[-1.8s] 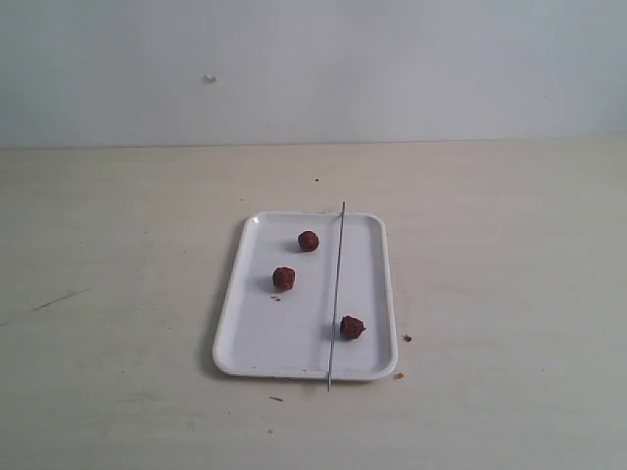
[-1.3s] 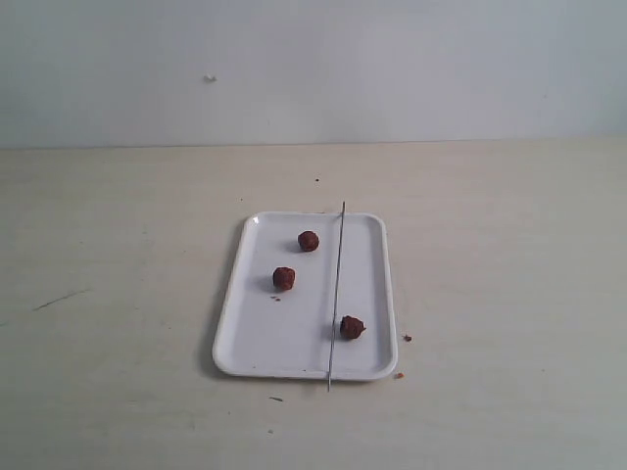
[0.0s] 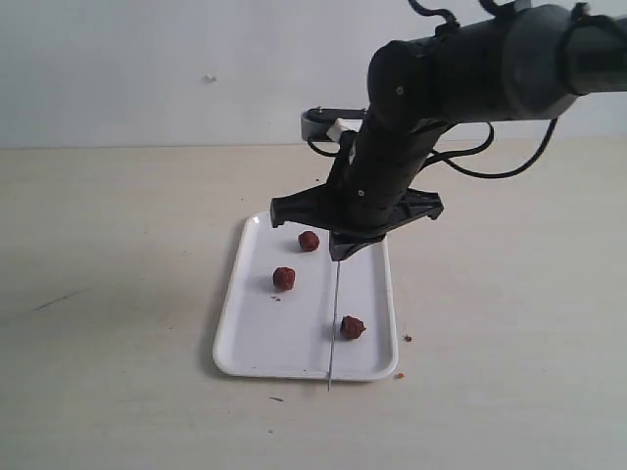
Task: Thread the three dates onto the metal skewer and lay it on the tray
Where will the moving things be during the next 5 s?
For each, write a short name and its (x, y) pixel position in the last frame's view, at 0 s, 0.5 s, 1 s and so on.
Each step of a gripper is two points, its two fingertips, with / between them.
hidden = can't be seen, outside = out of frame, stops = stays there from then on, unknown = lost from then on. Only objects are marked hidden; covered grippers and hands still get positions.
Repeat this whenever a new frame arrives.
thin metal skewer: (336, 297) (336, 297) (336, 297) (337, 296) (339, 289) (356, 235) (471, 141) (505, 223) (474, 219) (486, 200) (501, 207)
dark red date: (352, 327) (352, 327) (352, 327) (355, 326) (367, 322) (362, 320) stops
robot's right gripper: (335, 255)/(337, 254) (325, 282)/(350, 284) (324, 287)/(348, 289) (327, 289)/(351, 290) (337, 287)/(339, 287) (331, 229)/(333, 229) (482, 126)/(484, 125) (531, 253)/(532, 251) (470, 229)/(471, 227) (474, 217)/(475, 215) (519, 199)/(520, 198)

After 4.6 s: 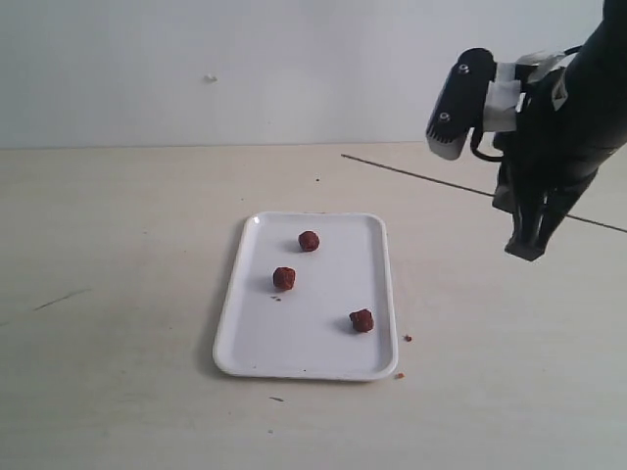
thin metal skewer: (491, 195) (504, 210) (521, 192) (531, 179) (531, 177) (530, 177) (528, 177) (507, 188) (424, 238) (376, 261) (358, 254)
dark red date: (283, 278) (283, 278) (283, 278) (283, 278) (283, 278) (283, 278) (284, 278) (246, 212) (230, 147) (238, 126) (245, 121)
robot's left gripper: outside outside (164, 208)/(185, 214) (271, 241)/(311, 247) (270, 268)/(310, 275) (266, 278)/(305, 284) (277, 278)/(300, 281) (245, 215)/(261, 216) (226, 146)/(240, 140) (241, 126)/(253, 117) (249, 124)/(261, 114)
robot's right gripper: (500, 208)/(500, 206) (516, 203)/(517, 201) (518, 214)/(519, 213) (535, 193)/(536, 192) (531, 193)/(533, 192) (529, 192)/(530, 191) (525, 192)/(527, 191) (496, 190)/(498, 189) (384, 241)/(385, 240) (356, 268)/(357, 267) (349, 261)/(350, 260)

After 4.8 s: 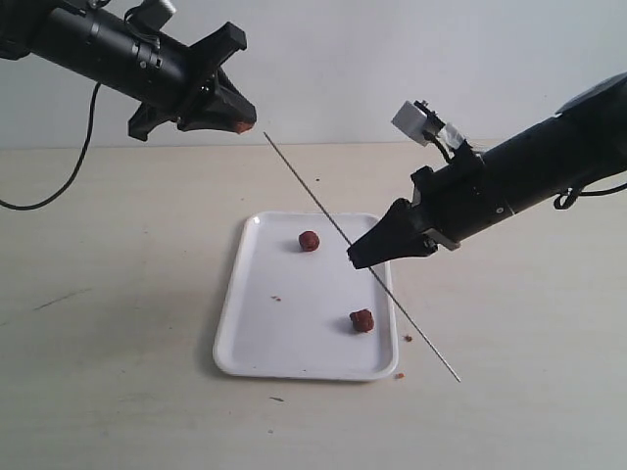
thin metal skewer: (362, 257) (353, 250) (342, 243) (340, 239) (341, 235) (331, 214) (325, 191) (329, 182) (333, 180) (372, 189) (401, 199)
dark red date: (242, 122) (251, 118) (248, 118) (248, 119) (267, 119) (283, 130) (297, 139) (305, 145) (316, 151) (358, 161) (385, 170)
robot's left gripper: (243, 126)/(255, 116) (252, 123)/(264, 112) (249, 121)/(261, 111) (249, 123)/(262, 114) (268, 123)/(281, 116) (286, 132)/(299, 125) (301, 144)/(315, 138) (291, 153)/(335, 137) (290, 150)/(335, 135) (267, 165)/(311, 163) (283, 207)/(330, 210)
robot's right gripper: (349, 261)/(350, 261) (341, 255)/(342, 255) (331, 250)/(332, 250) (331, 247)/(332, 247) (327, 239)/(328, 239) (319, 219)/(320, 219) (319, 196)/(320, 195) (322, 189)/(323, 189) (325, 187)/(326, 187) (355, 192)/(356, 192) (394, 203)/(395, 202)

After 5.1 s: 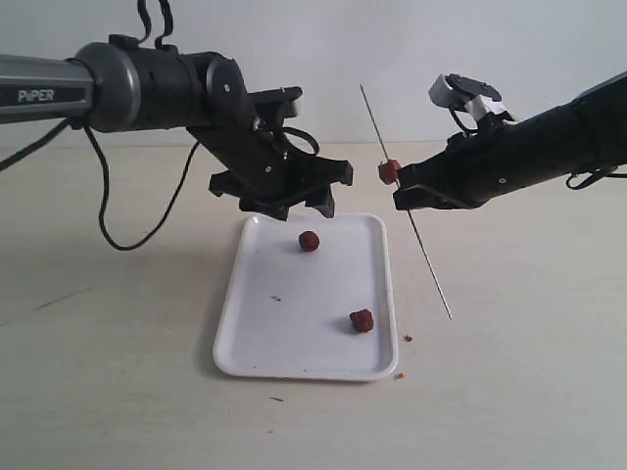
thin metal skewer: (406, 201) (409, 201) (409, 201) (409, 201) (407, 213) (404, 238) (403, 257) (403, 275) (393, 266) (376, 243) (357, 227)
dark red date: (390, 171) (393, 171) (393, 171) (393, 171) (388, 183) (379, 208) (377, 227) (375, 246) (367, 240) (354, 219) (336, 205)
dark red date: (308, 241) (308, 241) (308, 241) (310, 242) (305, 226) (299, 196) (307, 187) (314, 177) (320, 173) (324, 174) (321, 180)
robot's left gripper: (289, 215)/(336, 212) (299, 242)/(343, 229) (300, 245)/(333, 236) (300, 248)/(329, 240) (303, 247)/(321, 243) (282, 181)/(299, 175) (284, 172)/(302, 166) (309, 176)/(327, 170) (313, 174)/(331, 168) (317, 180)/(335, 174) (316, 184)/(335, 178)
robot's right gripper: (394, 203)/(395, 203) (397, 202)/(398, 202) (397, 202)/(398, 202) (397, 202)/(398, 202) (397, 202)/(398, 202) (398, 252)/(399, 252) (400, 287)/(401, 287) (391, 288)/(392, 288) (386, 273)/(387, 273) (365, 240)/(366, 240) (350, 228)/(351, 228)

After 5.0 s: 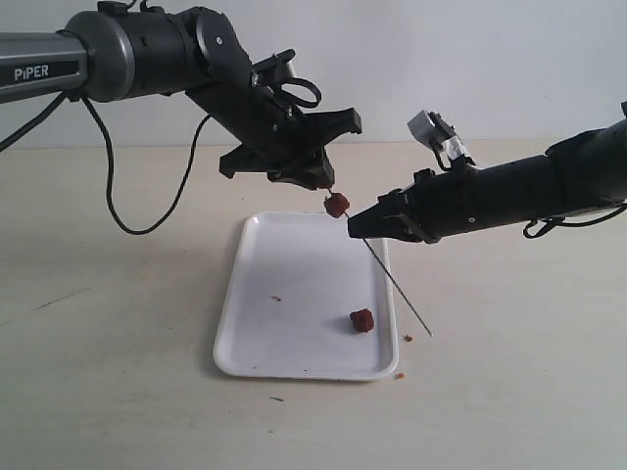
thin metal skewer: (357, 227) (350, 223) (356, 225) (386, 221) (416, 217) (446, 212) (445, 215) (444, 217) (442, 221) (436, 228) (408, 254)
dark red date: (336, 205) (332, 201) (340, 204) (368, 197) (396, 191) (424, 185) (422, 187) (420, 190) (417, 193) (407, 200) (374, 230)
dark red date: (321, 180) (320, 179) (327, 186) (356, 181) (385, 176) (413, 170) (411, 173) (409, 175) (405, 179) (395, 186) (357, 215)
dark red date: (362, 320) (362, 320) (362, 320) (362, 320) (362, 320) (362, 320) (362, 320) (362, 320) (355, 313) (320, 278) (268, 187)
robot's left gripper: (316, 184)/(335, 178) (311, 187)/(340, 178) (305, 184)/(346, 171) (295, 205)/(337, 200) (335, 245)/(380, 250) (338, 301)/(387, 310) (343, 320)/(394, 320) (351, 319)/(398, 317) (348, 325)/(382, 324) (331, 309)/(358, 307) (260, 183)/(278, 179)
robot's right gripper: (350, 228)/(351, 228) (343, 225)/(344, 225) (349, 228)/(350, 228) (378, 221)/(379, 221) (440, 202)/(442, 202) (432, 207)/(433, 207) (430, 209)/(432, 209) (428, 213)/(429, 213) (427, 213)/(429, 213) (424, 216)/(425, 216) (388, 276)/(388, 276)

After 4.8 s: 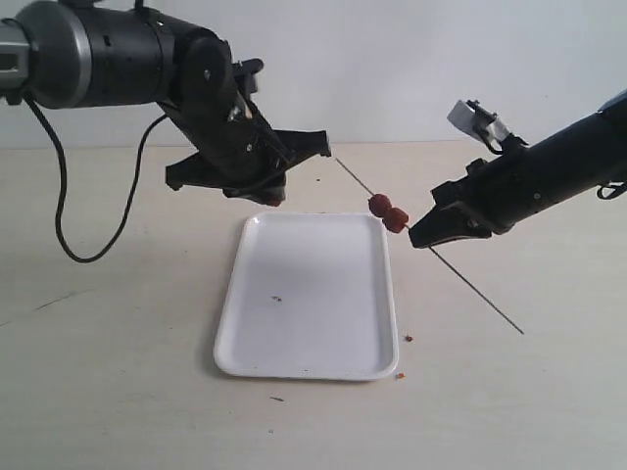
thin metal skewer: (429, 246) (377, 265) (373, 258) (369, 252) (357, 219) (343, 212) (339, 212) (347, 245) (355, 277) (347, 285) (334, 287)
dark red date: (395, 219) (343, 245) (339, 236) (335, 228) (326, 200) (318, 195) (319, 196) (329, 227) (339, 259) hidden hidden
dark red date: (379, 205) (323, 230) (320, 221) (316, 212) (308, 185) (303, 181) (308, 181) (320, 213) (333, 244) hidden hidden
dark red date: (272, 197) (261, 172) (264, 167) (267, 163) (281, 157) (292, 165) (299, 164) (314, 197) (328, 230) hidden hidden
robot's left gripper: (270, 202)/(288, 198) (254, 174)/(272, 168) (249, 168)/(265, 160) (263, 168)/(279, 158) (277, 163)/(293, 153) (289, 172)/(305, 162) (277, 183)/(320, 161) (238, 135)/(284, 120) (247, 101)/(248, 101) (190, 69)/(191, 69) (153, 85)/(154, 85)
robot's right gripper: (411, 239)/(412, 240) (366, 267)/(366, 267) (363, 264)/(364, 264) (356, 250)/(356, 250) (346, 217)/(346, 217) (329, 208)/(329, 208) (323, 206)/(324, 206) (329, 206)/(331, 206) (346, 255)/(348, 256) (328, 283)/(330, 283) (324, 276)/(326, 276)

